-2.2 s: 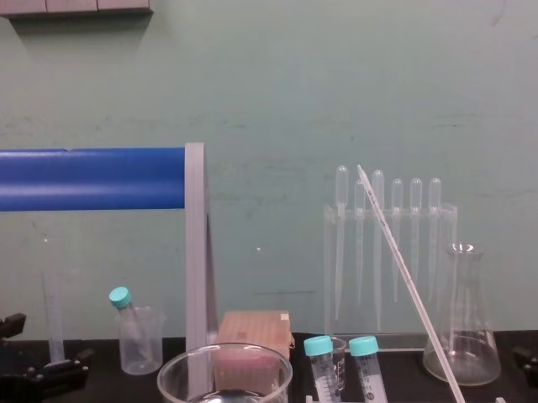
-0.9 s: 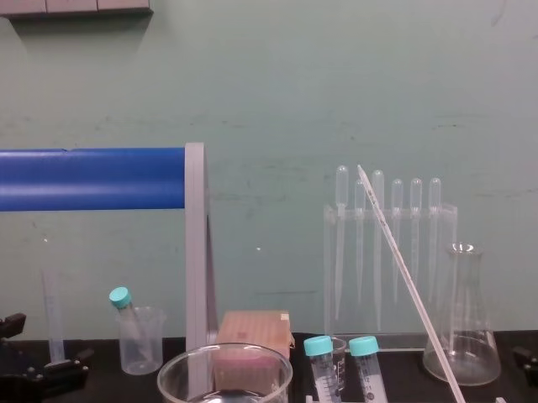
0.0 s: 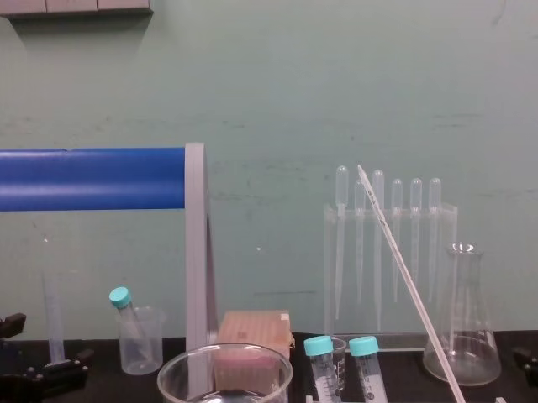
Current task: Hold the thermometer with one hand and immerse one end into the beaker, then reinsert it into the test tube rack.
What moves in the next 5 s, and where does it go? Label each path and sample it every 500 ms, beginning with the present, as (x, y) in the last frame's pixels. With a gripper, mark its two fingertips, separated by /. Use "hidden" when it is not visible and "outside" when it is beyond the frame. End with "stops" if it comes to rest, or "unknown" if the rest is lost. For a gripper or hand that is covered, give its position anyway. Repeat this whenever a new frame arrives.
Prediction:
glass thermometer with red tip: (428, 325) (428, 325) (428, 325) (428, 325) (428, 325) (428, 325) (428, 325) (428, 325) (428, 325) (431, 325) (436, 314)
right black gripper: (516, 354)/(536, 343) (524, 240)/(536, 235) (442, 168)/(505, 159) (376, 179)/(438, 171) (350, 217)/(411, 209) (348, 236)/(408, 228) (346, 239)/(407, 232) (347, 240)/(405, 233) (352, 240)/(398, 233) (368, 238)/(385, 235) (380, 222)/(389, 221)

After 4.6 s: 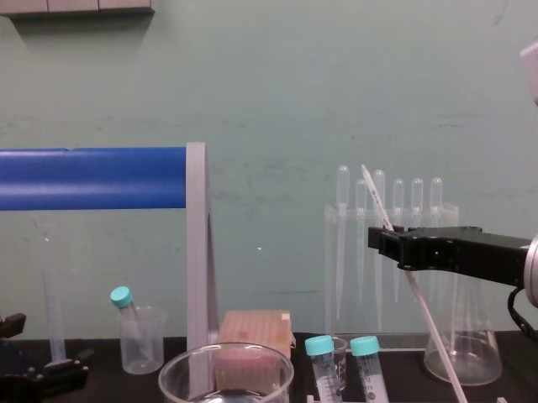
glass thermometer with red tip: (431, 325) (437, 311) (437, 249) (400, 141) (314, 104) (239, 141) (207, 197) (203, 229) (206, 243) (209, 258) (209, 261)
right black gripper: (372, 238)/(382, 236) (382, 218)/(391, 217) (390, 154)/(399, 153) (370, 45)/(380, 45) (293, 0)/(302, 0) (208, 8)/(217, 9) (167, 78)/(177, 79) (162, 129)/(171, 130) (166, 142)/(175, 143) (170, 156)/(179, 156) (171, 159)/(180, 159)

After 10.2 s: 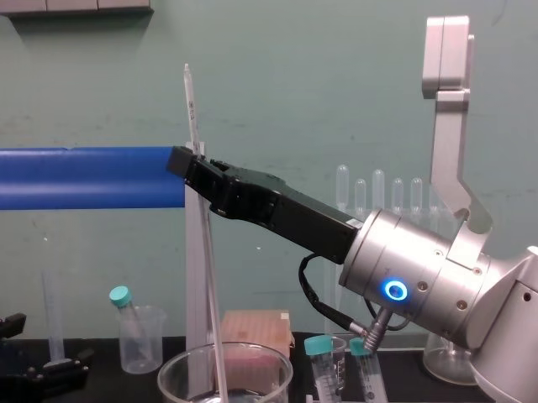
glass thermometer with red tip: (209, 261) (208, 259) (224, 183) (391, 79) (499, 154) (496, 200) (472, 238) (463, 273) (459, 295) (466, 307) (465, 307)
right black gripper: (171, 159)/(181, 159) (171, 158)/(180, 158) (192, 61)/(202, 62) (370, 0)/(380, 0) (471, 30)/(482, 30) (467, 105)/(477, 105) (441, 136)/(452, 135) (430, 172)/(441, 172) (425, 194)/(436, 194) (430, 206)/(440, 206) (428, 206)/(440, 206)

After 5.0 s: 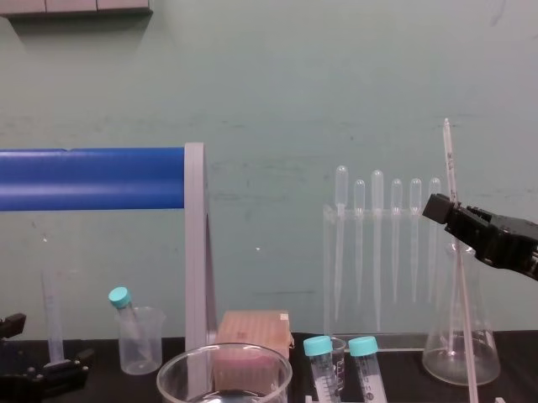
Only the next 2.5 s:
glass thermometer with red tip: (465, 307) (458, 311) (431, 325) stops
right black gripper: (428, 206)/(440, 206) (414, 203)/(445, 203) (406, 203)/(448, 202) (451, 222)/(507, 215) outside outside

